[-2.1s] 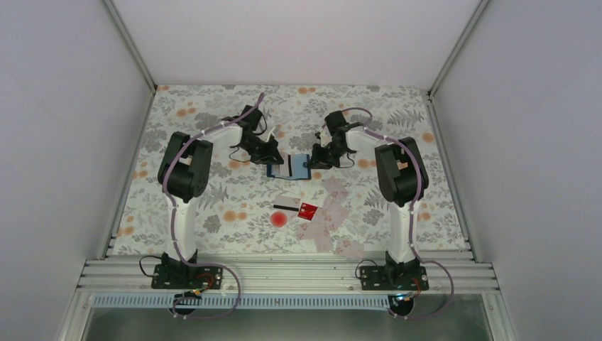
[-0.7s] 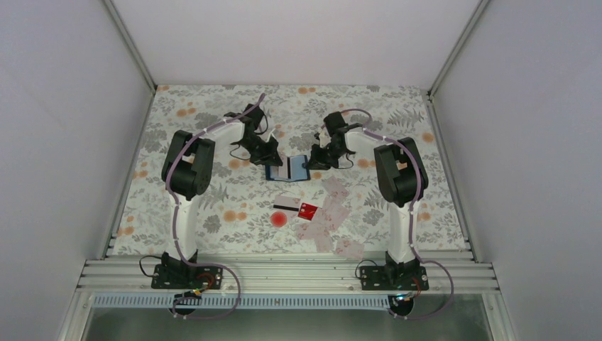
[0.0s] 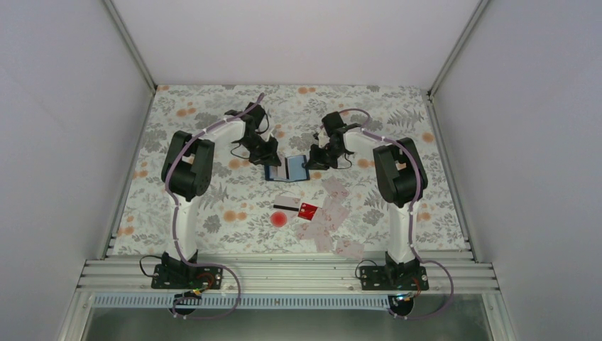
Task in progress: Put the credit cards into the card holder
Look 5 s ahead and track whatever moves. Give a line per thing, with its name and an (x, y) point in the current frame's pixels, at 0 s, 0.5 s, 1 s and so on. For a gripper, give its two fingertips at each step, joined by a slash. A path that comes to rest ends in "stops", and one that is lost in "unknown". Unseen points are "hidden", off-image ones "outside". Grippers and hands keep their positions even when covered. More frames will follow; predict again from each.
robot's right gripper: (308, 168)/(309, 169) (306, 168)/(308, 169) (300, 165)/(309, 166) (298, 160)/(307, 161) (303, 164)/(304, 164) (306, 168)/(306, 168) stops

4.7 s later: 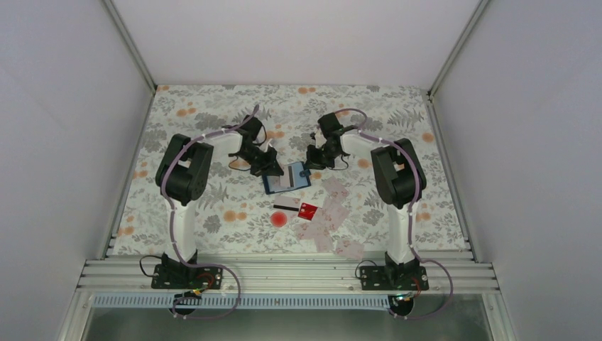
robot's left gripper: (282, 175)/(283, 175) (284, 174)/(285, 174) (285, 175)/(291, 173) (289, 175)/(298, 172) (290, 175)/(302, 171) (285, 172)/(305, 170) (279, 169)/(304, 168) (275, 152)/(301, 153) (238, 152)/(260, 149) (241, 160)/(255, 155) (246, 166)/(259, 161)
robot's right gripper: (306, 169)/(307, 169) (307, 169)/(307, 169) (307, 170)/(308, 170) (307, 171)/(308, 171) (307, 171)/(308, 171) (309, 173)/(310, 173) (315, 173)/(320, 174) (316, 167)/(323, 168) (299, 166)/(320, 169) (290, 173)/(312, 173) (292, 173)/(311, 173)

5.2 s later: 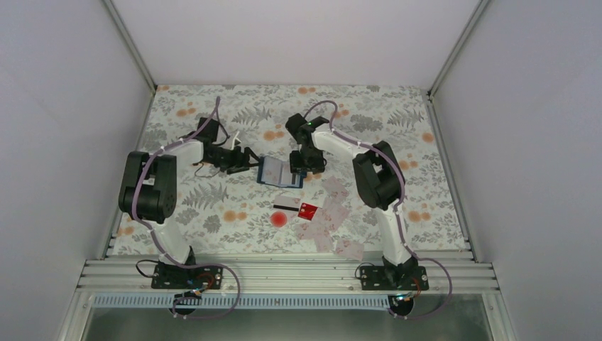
dark blue card holder: (280, 171) (281, 172) (283, 172) (286, 172) (289, 171) (293, 171) stops
pale card with black stripe: (288, 173) (289, 174) (289, 174) (290, 175) (295, 175) (300, 174) stops
robot's left gripper: (249, 168)/(261, 163) (254, 168)/(266, 163) (261, 167)/(273, 163) (270, 157)/(281, 154) (277, 155)/(289, 152) (278, 152)/(292, 150) (254, 149)/(268, 148) (254, 164)/(266, 164) (260, 168)/(272, 169) (276, 152)/(288, 152) (265, 155)/(277, 155)
robot's right gripper: (295, 173)/(313, 173) (298, 169)/(315, 169) (301, 173)/(317, 173) (294, 170)/(311, 170) (301, 174)/(317, 172) (309, 174)/(325, 172) (318, 174)/(334, 172) (326, 180)/(341, 178) stops

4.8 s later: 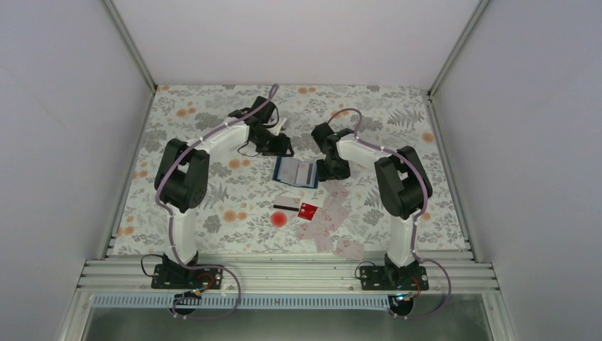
dark blue card holder: (295, 172) (296, 171) (298, 170) (303, 170) (307, 171) stops
robot's left gripper: (281, 154)/(292, 154) (255, 165)/(266, 165) (269, 163)/(279, 163) (292, 158)/(302, 159) (297, 166)/(307, 166) stops
robot's right gripper: (324, 179)/(338, 177) (324, 179)/(338, 177) (324, 178)/(337, 176) (322, 177)/(335, 175) (318, 162)/(331, 162) (336, 165)/(348, 166) (324, 171)/(333, 173) (316, 170)/(325, 171) (314, 169)/(323, 171) (314, 162)/(322, 163) (316, 168)/(323, 169)

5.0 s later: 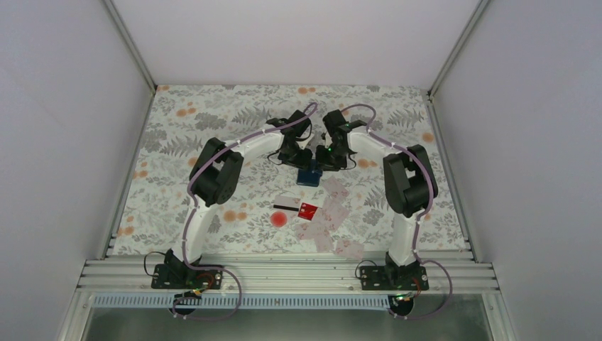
robot's right gripper: (317, 168)/(323, 169) (315, 169)/(321, 170) (314, 169)/(320, 170) (313, 170)/(316, 170) (312, 170)/(314, 170) (310, 170)/(311, 170) (308, 172)/(309, 173) (307, 169)/(312, 170) (311, 164)/(317, 164) (313, 168)/(315, 168) (312, 170)/(314, 170)

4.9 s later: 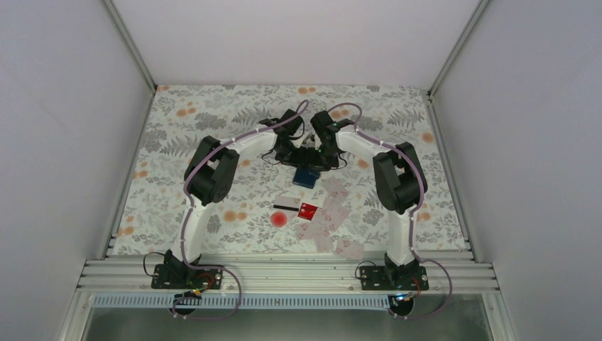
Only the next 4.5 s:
robot's left gripper: (299, 166)/(306, 168) (299, 166)/(306, 168) (298, 166)/(306, 168) (298, 166)/(305, 168) (297, 166)/(304, 167) (275, 134)/(299, 137) (234, 91)/(266, 99) (198, 111)/(233, 119) (182, 150)/(213, 153) (176, 153)/(205, 154)
robot's right gripper: (312, 170)/(314, 170) (310, 170)/(313, 170) (309, 171)/(311, 172) (310, 173)/(311, 173) (310, 172)/(310, 172) (299, 137)/(326, 136) (327, 92)/(362, 91) (349, 95)/(385, 92) (373, 139)/(404, 138) (376, 159)/(404, 159)

